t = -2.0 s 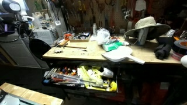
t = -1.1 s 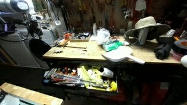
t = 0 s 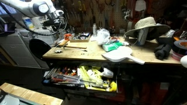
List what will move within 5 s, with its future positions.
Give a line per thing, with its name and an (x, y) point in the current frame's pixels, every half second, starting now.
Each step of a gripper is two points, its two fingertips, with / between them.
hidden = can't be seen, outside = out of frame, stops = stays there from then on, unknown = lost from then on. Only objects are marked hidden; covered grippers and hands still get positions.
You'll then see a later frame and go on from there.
gripper: (68, 33)/(60, 34) (70, 32)/(63, 34) (81, 34)/(74, 37) (86, 31)/(79, 35) (86, 31)/(80, 34) (91, 32)/(85, 36) (92, 34)/(87, 38) (92, 33)/(89, 38) (93, 33)/(90, 38) (93, 33)/(90, 38) (94, 32)/(90, 36)

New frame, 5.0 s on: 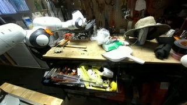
gripper: (94, 32)/(90, 36) (94, 33)/(90, 37) (95, 34)/(91, 37) (96, 35)/(93, 36) (96, 34)/(93, 35) (95, 36)/(93, 36) (96, 36)/(94, 36) (95, 36)/(95, 36) (93, 35)/(93, 35) (90, 32)/(90, 32) (86, 33)/(86, 33)

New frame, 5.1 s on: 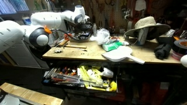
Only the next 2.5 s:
gripper: (86, 33)/(85, 33) (86, 33)/(84, 33) (87, 33)/(80, 33) (90, 34)/(83, 34) (91, 33)/(83, 32) (90, 36)/(83, 34)

